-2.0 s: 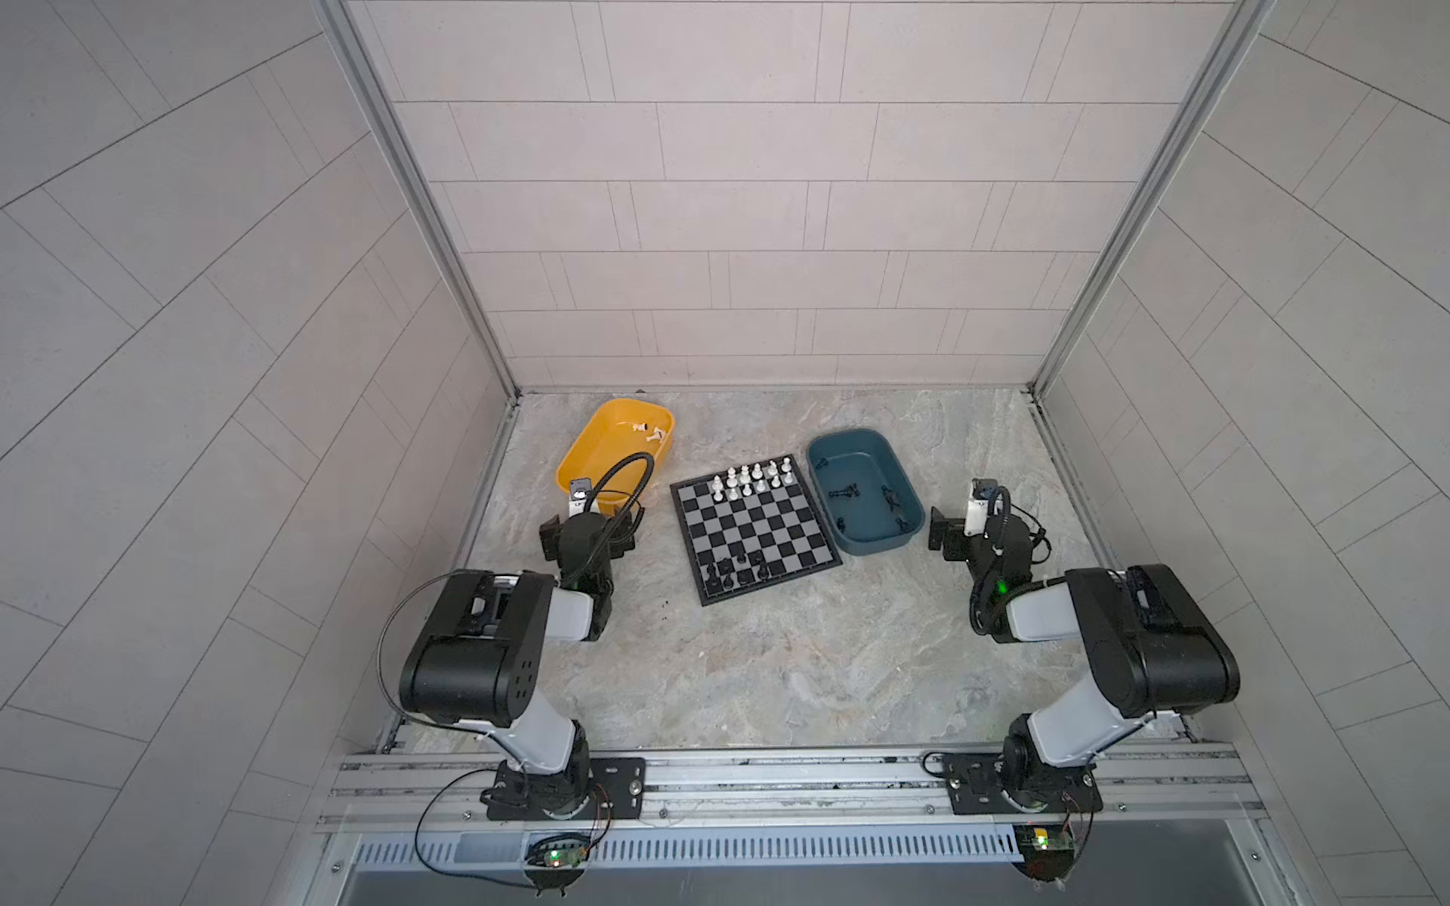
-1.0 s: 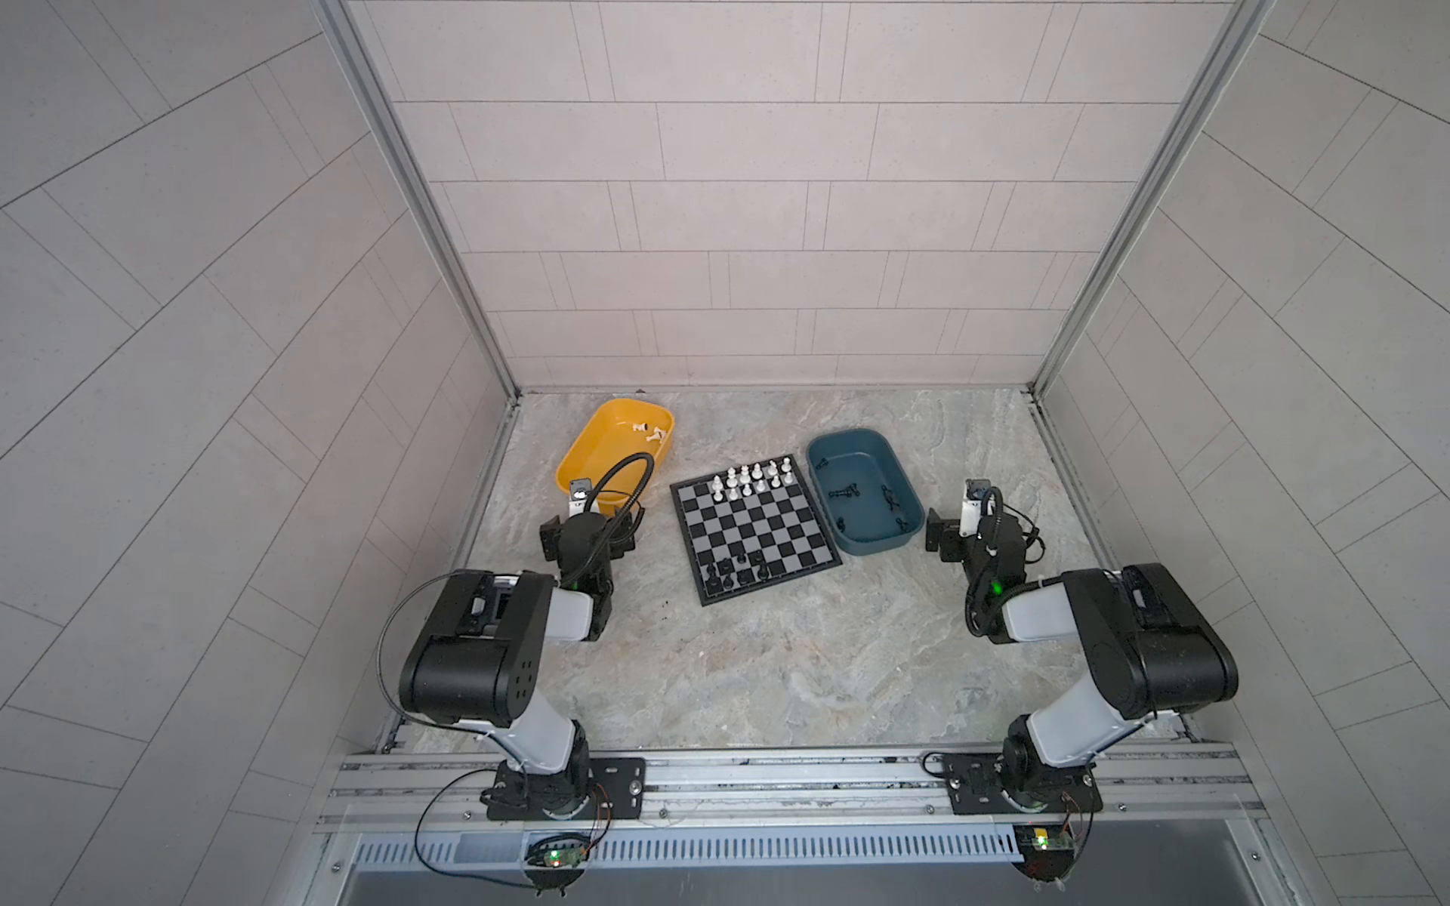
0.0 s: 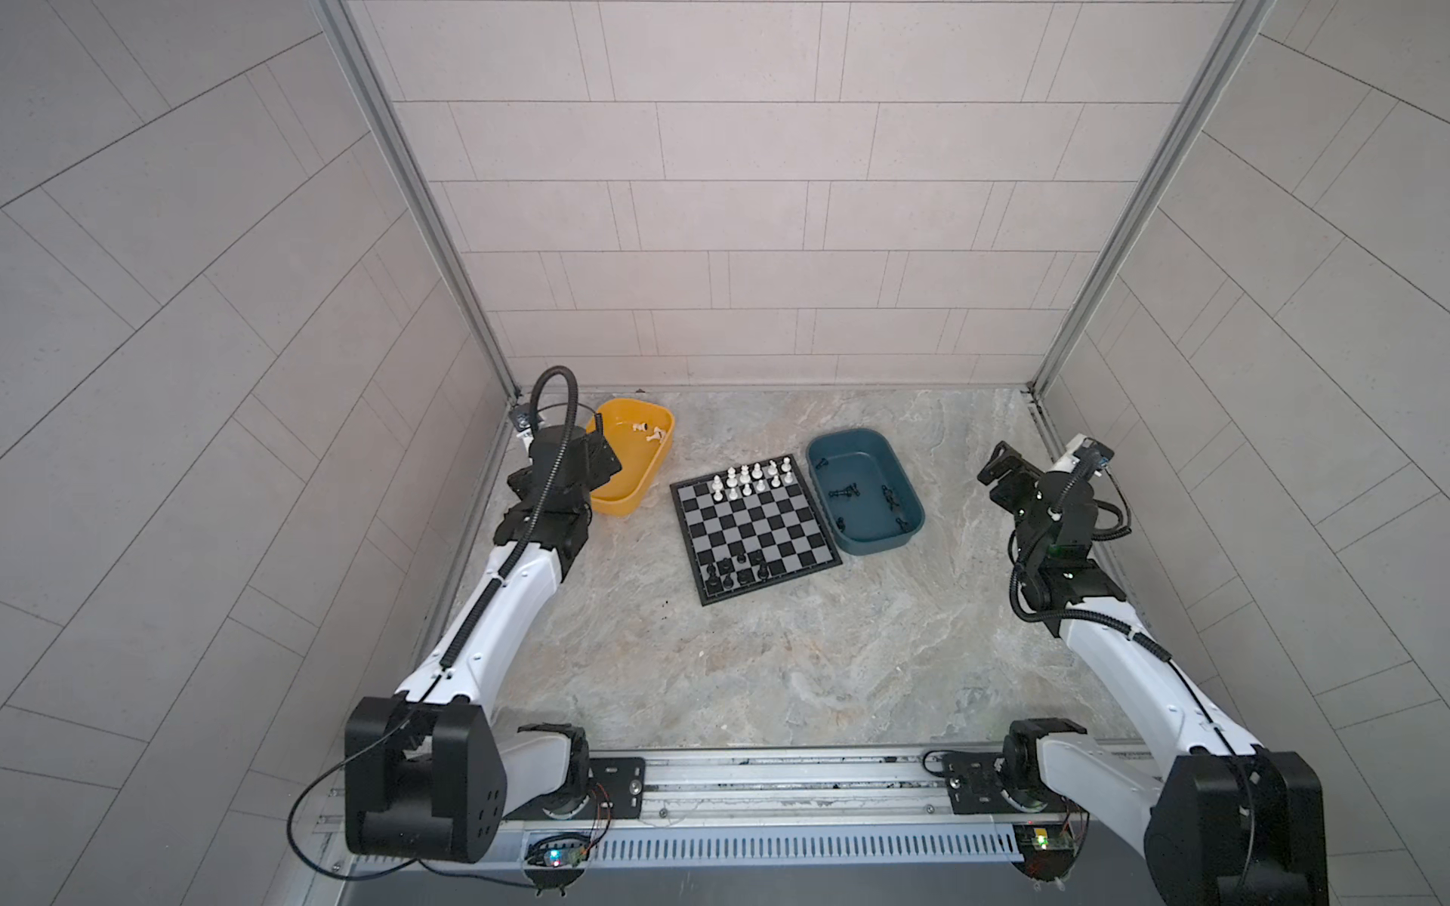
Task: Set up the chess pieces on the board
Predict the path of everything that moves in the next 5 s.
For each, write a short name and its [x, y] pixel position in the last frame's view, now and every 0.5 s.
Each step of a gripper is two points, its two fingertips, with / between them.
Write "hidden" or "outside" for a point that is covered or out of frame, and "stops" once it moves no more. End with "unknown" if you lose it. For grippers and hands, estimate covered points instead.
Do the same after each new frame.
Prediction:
chessboard: [754, 528] [754, 528] [754, 528] [754, 528] [754, 528] [755, 528] [756, 528] [773, 541] [791, 584] [793, 596] [793, 596]
teal plastic bin: [863, 489] [864, 489] [865, 489] [876, 484] [885, 480] [887, 480] [888, 480] [895, 480] stops
black chess piece: [838, 494] [838, 494] hidden hidden hidden hidden hidden hidden [870, 482] stops
black chess piece: [852, 492] [852, 492] hidden hidden hidden hidden hidden hidden hidden [879, 480] [882, 482]
left gripper: [560, 446]/[612, 451] [679, 483]/[688, 515] [689, 507]/[698, 533] [691, 501]/[702, 528] [685, 494]/[696, 519] [686, 507]/[694, 526] [686, 520]/[692, 535] [696, 537]/[700, 548] [714, 568]/[715, 582] [712, 539]/[708, 571] [704, 486]/[717, 519]
right gripper: [981, 476]/[1004, 446] [854, 493]/[857, 465] [807, 514]/[802, 491] [803, 510]/[796, 487] [808, 501]/[802, 481] [811, 500]/[805, 484] [814, 499]/[809, 486] [829, 519]/[827, 507] [857, 564]/[855, 549] [868, 550]/[872, 531] [903, 490]/[926, 501]

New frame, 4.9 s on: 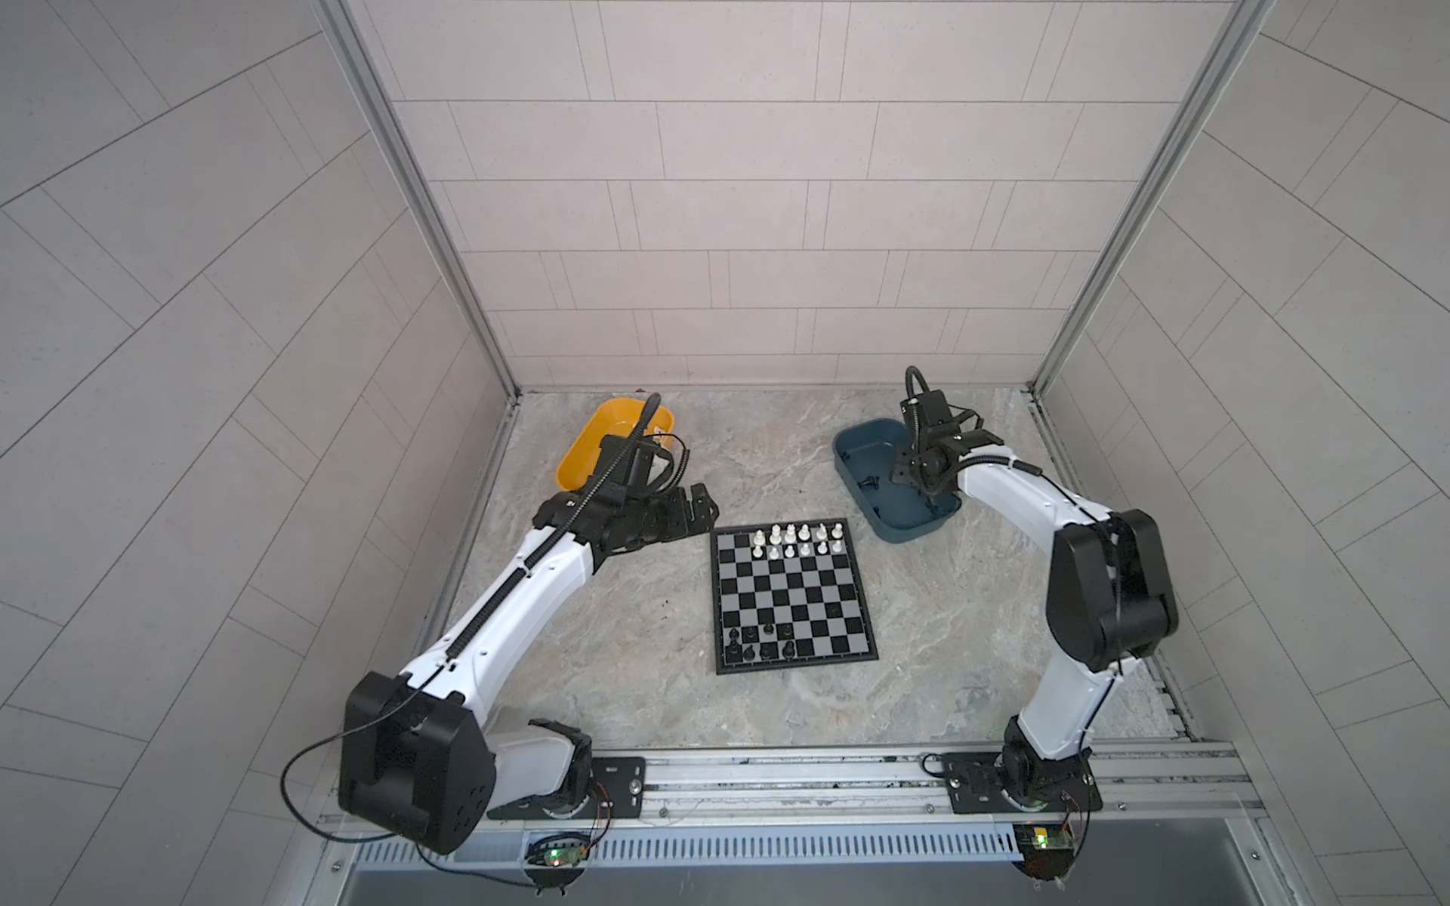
teal plastic bin: [897, 480] [916, 499] [939, 529] [952, 554] stops
black chess piece: [870, 482] [886, 492] [907, 513] [920, 535] stops
black chess piece: [879, 480] [895, 492] [918, 515] [933, 538] [936, 541] [936, 541] [936, 541] hidden hidden hidden hidden
right gripper: [899, 482]/[924, 494] [915, 521]/[933, 528] [938, 568]/[952, 572] [945, 558]/[962, 568] [936, 536]/[961, 549] [929, 537]/[959, 549] [933, 541]/[964, 553] [924, 538]/[954, 553] [918, 538]/[945, 552] stops

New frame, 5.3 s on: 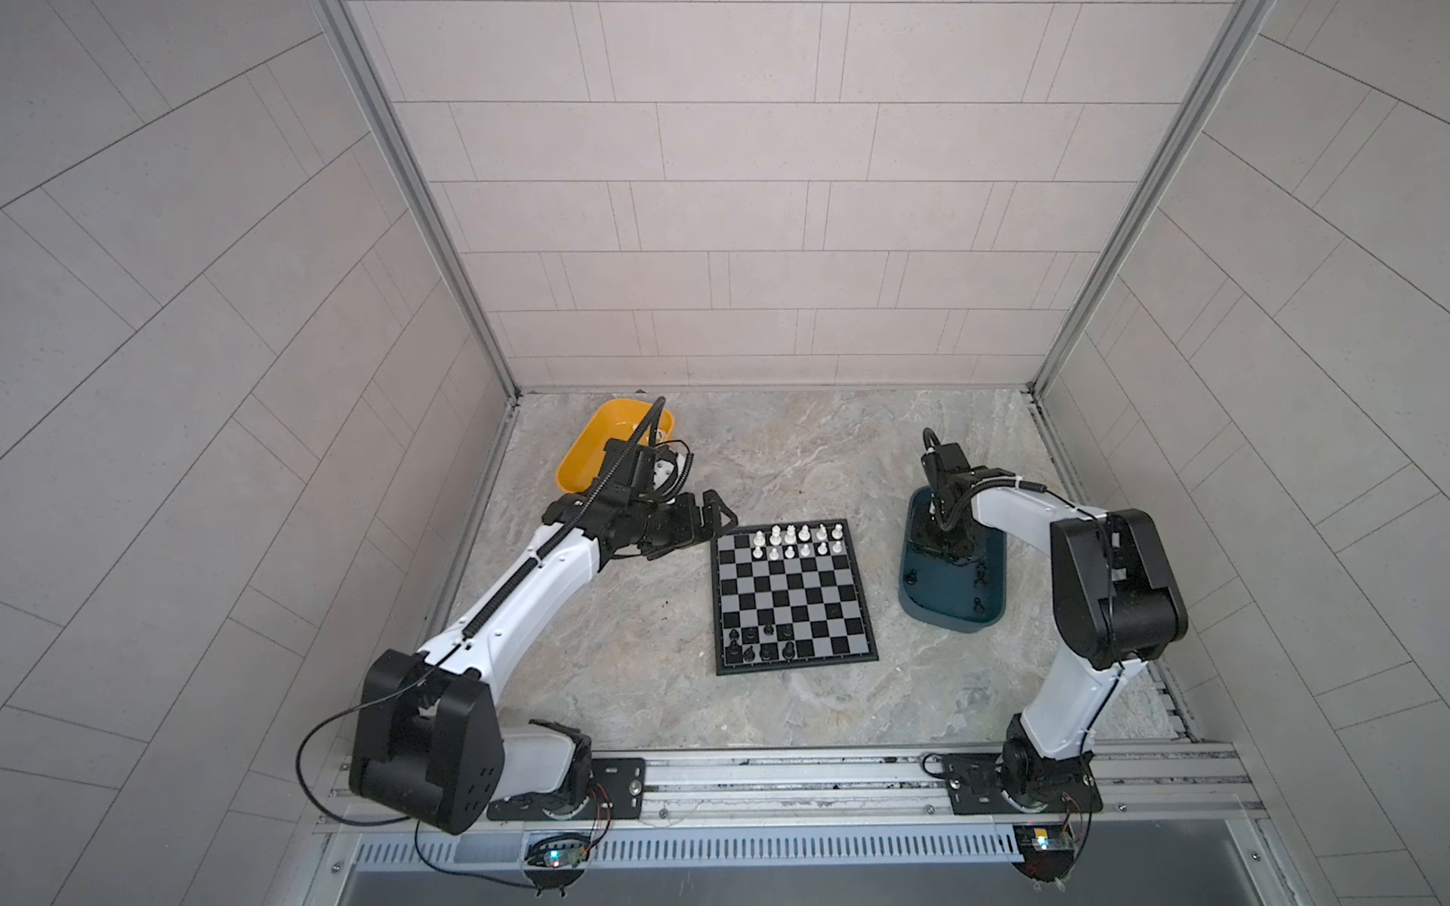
black chess piece: [922, 539] [922, 539] [927, 528] [834, 509] [788, 533] [784, 535] [784, 535] [784, 535] hidden hidden hidden
left gripper: [714, 492]/[739, 523] [714, 492]/[739, 521] [716, 482]/[741, 514] [728, 470]/[756, 502] [752, 481]/[776, 514] [775, 507]/[788, 531] [780, 528]/[786, 537] [782, 530]/[786, 539] [795, 577]/[802, 583] [812, 636]/[821, 639] [813, 651]/[822, 653]
right gripper: [920, 544]/[931, 548] [920, 544]/[931, 548] [924, 530]/[934, 537] [832, 521]/[840, 515] [790, 541]/[795, 532] [786, 541]/[791, 532] [787, 544]/[792, 530] [793, 555]/[811, 516] [850, 554]/[872, 514] [916, 551]/[931, 516] [927, 551]/[940, 517]

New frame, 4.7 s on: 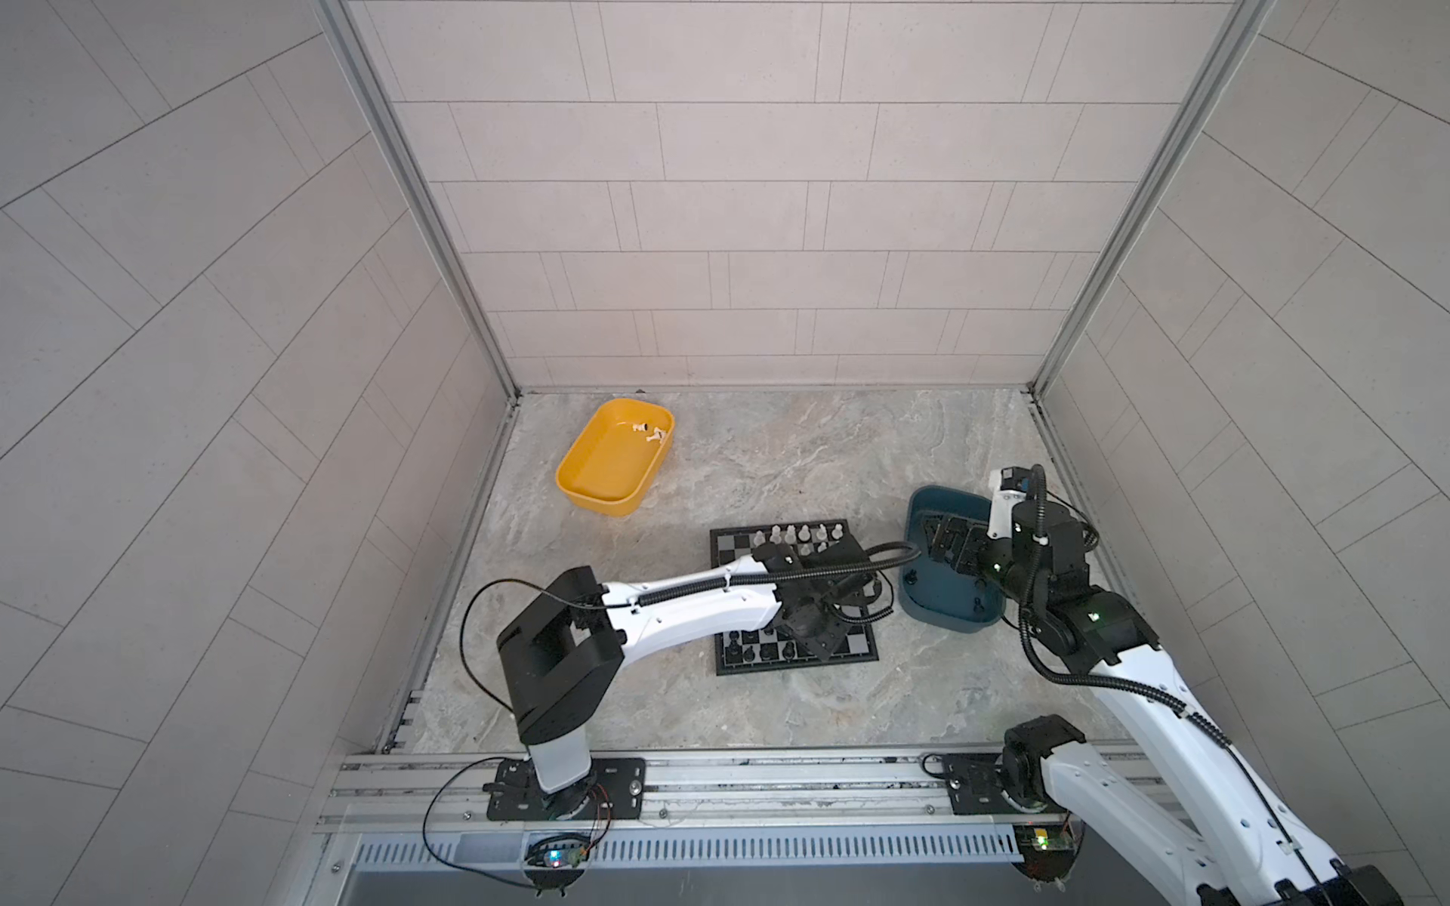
left gripper: [816, 648]/[825, 650] [812, 653]/[821, 655] [809, 657]/[818, 660] [809, 660]/[818, 662] [808, 661]/[818, 663] [804, 657]/[818, 659] [779, 664]/[797, 666] [784, 673]/[802, 675] [788, 670]/[804, 673] stops

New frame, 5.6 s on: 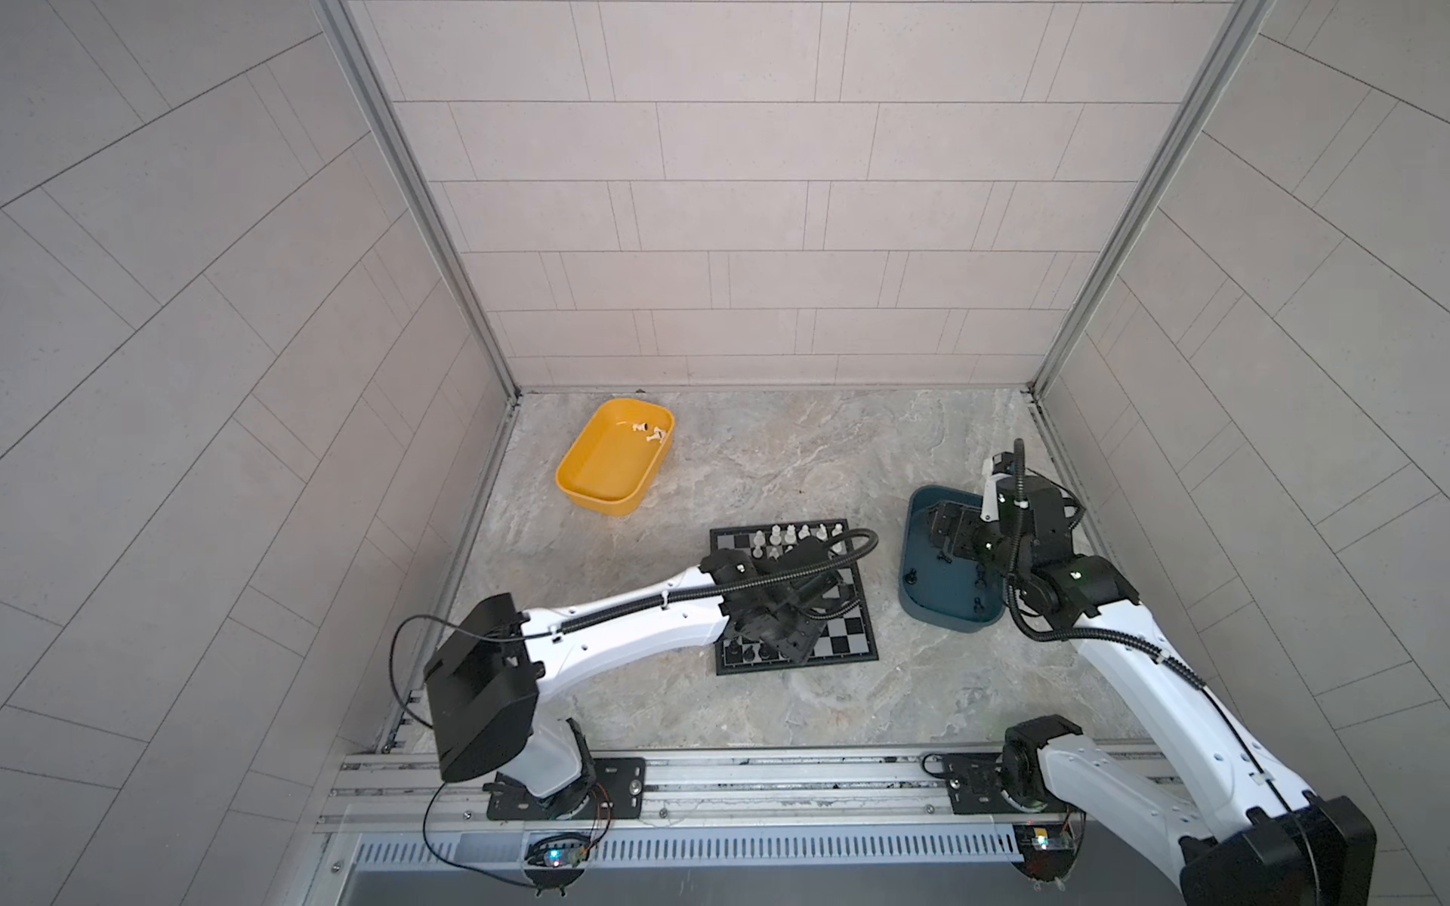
left gripper: [786, 655]/[807, 652] [788, 540]/[783, 576] [797, 539]/[786, 581] stops
right gripper: [929, 537]/[940, 505] [939, 530]/[957, 509] [936, 549]/[950, 524] [931, 550]/[937, 528] [943, 547]/[939, 526] [953, 533]/[942, 513] [951, 549]/[933, 536] [951, 544]/[931, 531] [952, 550]/[934, 537] [955, 547]/[941, 537] [959, 545]/[948, 537]

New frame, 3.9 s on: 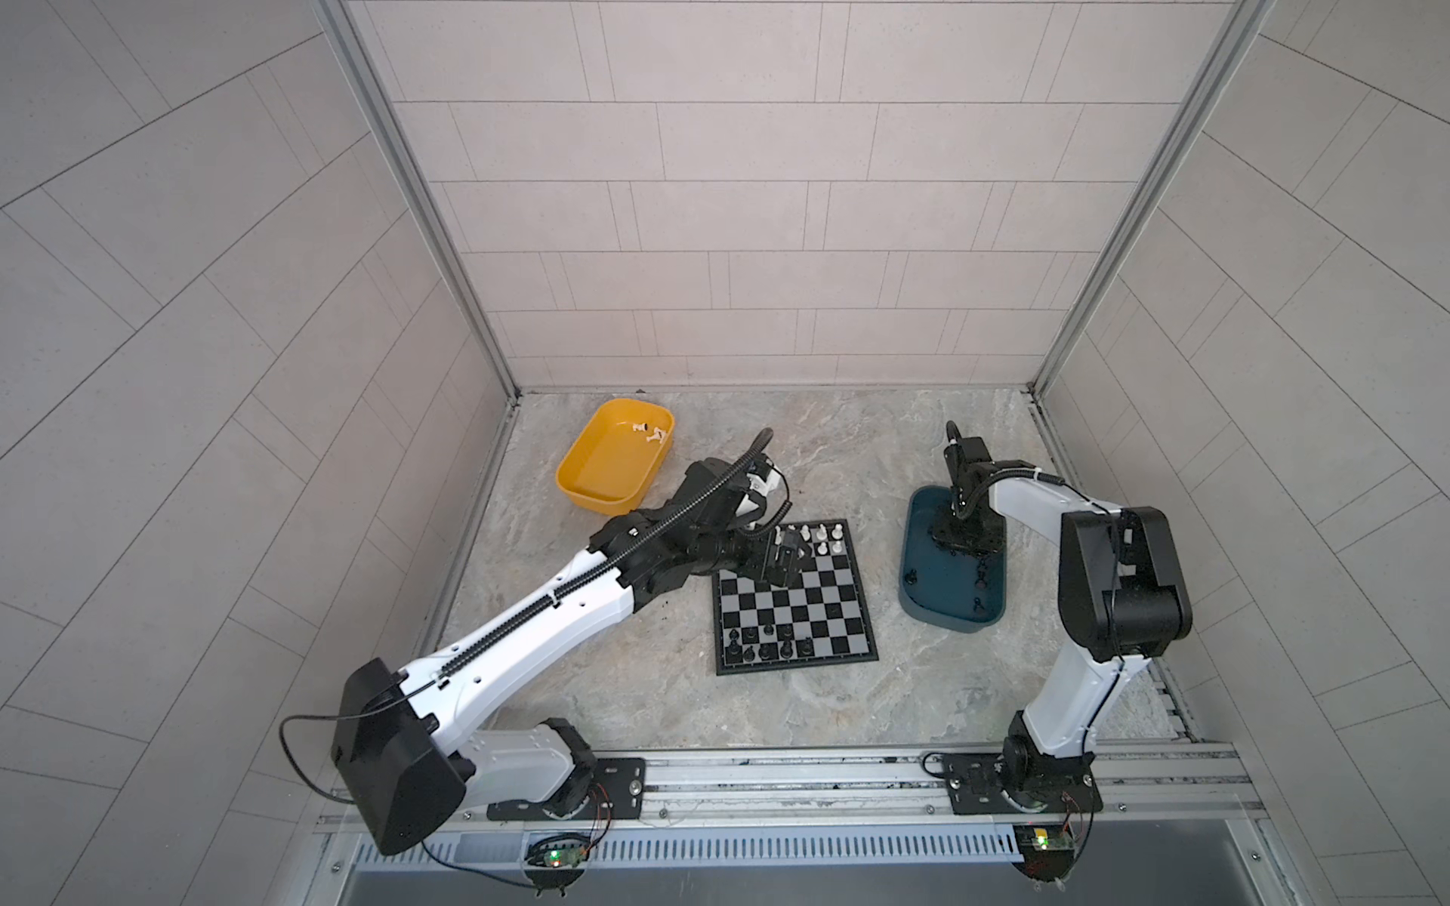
black chess piece: [949, 546] [952, 545] [955, 544] [958, 544] [935, 527] [904, 501] [897, 496] [897, 494] [897, 494] [891, 489] [859, 464]
left gripper: [802, 539]/[793, 584] [802, 539]/[793, 584] [802, 539]/[793, 584] [804, 537]/[795, 582] [862, 539]/[840, 574] [909, 519]/[886, 546] [911, 503]/[888, 535] [906, 494]/[897, 507] [902, 489]/[897, 498] [893, 484]/[889, 494] [861, 460]/[856, 471]
right gripper: [951, 550]/[934, 537] [955, 548]/[940, 537] [959, 545]/[947, 537] [961, 544]/[954, 537] [935, 531]/[935, 522] [906, 498]/[904, 489] [902, 492]/[899, 482] [899, 489]/[899, 480] [899, 489]/[899, 480] [903, 494]/[897, 474] [906, 482]/[897, 453]

